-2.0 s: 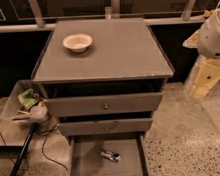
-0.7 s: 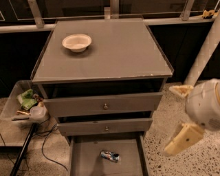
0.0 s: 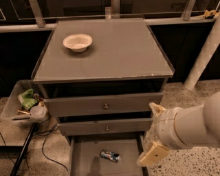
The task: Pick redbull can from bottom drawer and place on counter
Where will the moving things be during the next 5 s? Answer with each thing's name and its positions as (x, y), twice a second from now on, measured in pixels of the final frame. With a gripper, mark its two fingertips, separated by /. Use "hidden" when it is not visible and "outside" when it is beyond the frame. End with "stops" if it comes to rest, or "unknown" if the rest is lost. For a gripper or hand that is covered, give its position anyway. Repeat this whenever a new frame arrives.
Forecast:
robot gripper: (150, 104)/(139, 163) (151, 103)/(140, 162) (151, 107)/(141, 164) (154, 111)/(147, 163) (162, 110)/(159, 155) (162, 105)/(162, 147) (161, 106)/(162, 146) (152, 115)/(153, 154) (150, 123)/(148, 161) (150, 125)/(145, 162) (147, 126)/(144, 163)

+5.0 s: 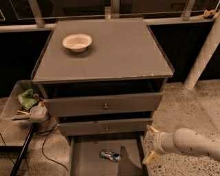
robot gripper: (147, 126)/(144, 163) (133, 133)/(133, 169) (124, 139)/(124, 174) (122, 141)/(121, 175) (121, 142)/(119, 175) (121, 142)/(117, 173) (121, 143)/(116, 172) (121, 144)/(115, 172) (121, 145)/(114, 172) (120, 146)/(113, 172) (118, 148)/(112, 170)

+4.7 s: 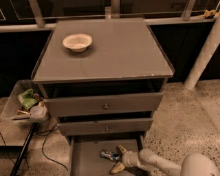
blue and silver Red Bull can: (110, 156) (110, 156) (109, 157) (109, 157) (110, 157) (111, 156) (114, 155) (116, 154) (118, 154) (122, 147) (126, 141)
robot gripper: (119, 146)/(112, 173) (118, 149)/(112, 169) (116, 152)/(112, 166) (115, 153)/(112, 164) (116, 153)/(113, 163) (118, 152)/(114, 163) (120, 151)/(117, 162) (122, 149)/(119, 161) (123, 148)/(122, 161) (128, 143)/(125, 156) (132, 138)/(128, 150)

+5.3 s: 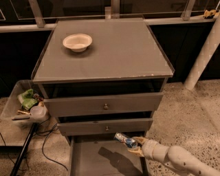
blue and silver Red Bull can: (126, 141) (124, 139) (124, 133) (127, 128) (132, 122) (136, 112) (135, 100) (134, 90) (131, 69) (129, 46) (132, 27)
robot gripper: (132, 138)/(128, 150) (130, 136)/(126, 148) (132, 129)/(127, 142) (135, 124)/(130, 138) (140, 118)/(135, 132) (145, 109)/(139, 123) (144, 96)/(138, 111) (143, 86)/(136, 102) (140, 65)/(133, 81) (140, 44)/(132, 60) (143, 28)/(132, 41)

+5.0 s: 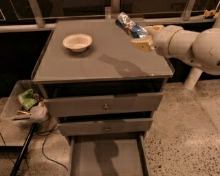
blue and silver Red Bull can: (132, 27) (128, 27) (126, 37) (125, 42) (124, 44) (123, 44) (122, 45) (121, 48) (120, 52) stops
robot gripper: (143, 28)/(132, 41) (141, 26)/(130, 41) (138, 33)/(130, 49) (136, 38)/(129, 53) (135, 40)/(128, 54) (134, 40)/(127, 54) (133, 41)/(126, 54) (132, 44)/(125, 56) (130, 47)/(124, 59) stops

